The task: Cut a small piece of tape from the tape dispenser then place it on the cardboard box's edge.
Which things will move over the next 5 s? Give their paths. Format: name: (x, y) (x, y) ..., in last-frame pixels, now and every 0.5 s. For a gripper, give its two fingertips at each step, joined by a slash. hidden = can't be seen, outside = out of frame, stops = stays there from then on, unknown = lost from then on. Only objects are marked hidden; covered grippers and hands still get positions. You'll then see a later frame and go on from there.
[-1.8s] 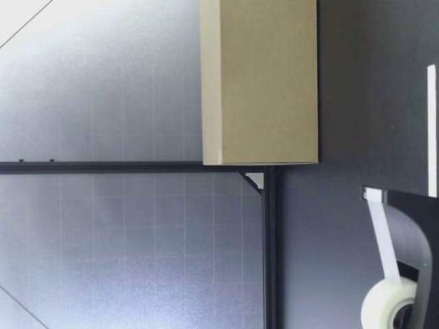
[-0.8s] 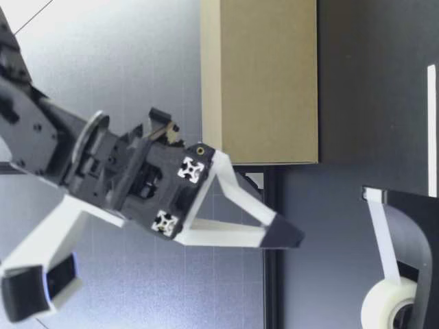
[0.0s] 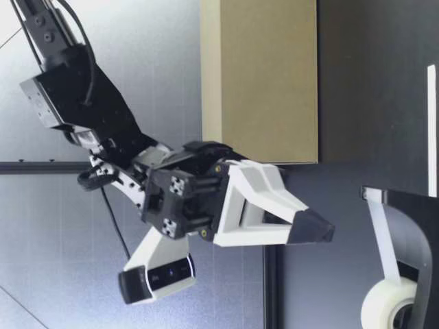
small piece of translucent tape: (381, 230) (381, 230) (381, 230) (381, 230) (376, 232) (361, 236) (351, 197) (374, 173) (397, 149) (391, 133) (269, 145)
left gripper: (331, 234)/(333, 231) (343, 237)/(353, 232) (375, 236)/(377, 225) (378, 235)/(378, 229) (373, 239)/(374, 235) (359, 247)/(360, 245) (348, 209)/(349, 206) (373, 184)/(374, 181) (397, 158)/(398, 156) (392, 140)/(393, 138) (265, 149)/(267, 147)

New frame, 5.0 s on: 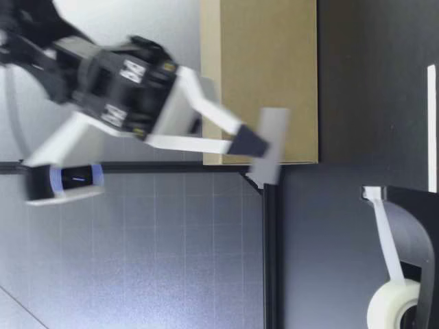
small piece of translucent tape: (269, 145) (207, 169) (165, 215) (158, 236) (155, 240) (157, 243) (160, 245) (162, 227) (174, 185) (199, 166) (213, 162)
left gripper: (265, 149)/(267, 147) (205, 172)/(206, 170) (163, 219)/(164, 217) (154, 241)/(156, 239) (152, 246)/(153, 244) (163, 238)/(164, 236) (178, 228)/(177, 226) (179, 193)/(177, 191) (161, 144)/(159, 142) (166, 140)/(164, 138) (196, 151)/(194, 149)
right gripper: outside (138, 313)/(143, 301) (136, 282)/(141, 272) (140, 273)/(148, 279) (147, 265)/(151, 269) (151, 261)/(154, 263) (154, 259)/(157, 260) (157, 238)/(160, 239) (170, 197)/(174, 198) (195, 175)/(199, 176) (211, 170)/(215, 171)

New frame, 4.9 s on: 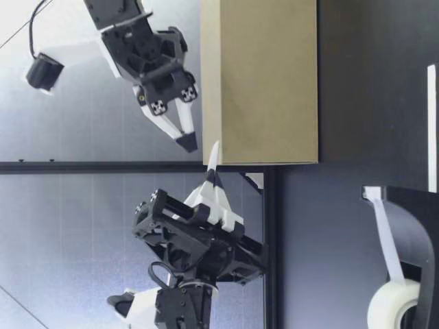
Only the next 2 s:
left gripper: (193, 149)/(191, 148) (206, 156)/(204, 155) (215, 162)/(213, 161) (212, 164)/(210, 162) (210, 164)/(208, 163)
right gripper: (211, 170)/(215, 171) (214, 170)/(219, 171) (218, 170)/(224, 172) (219, 170)/(235, 179) (220, 171)/(242, 184)

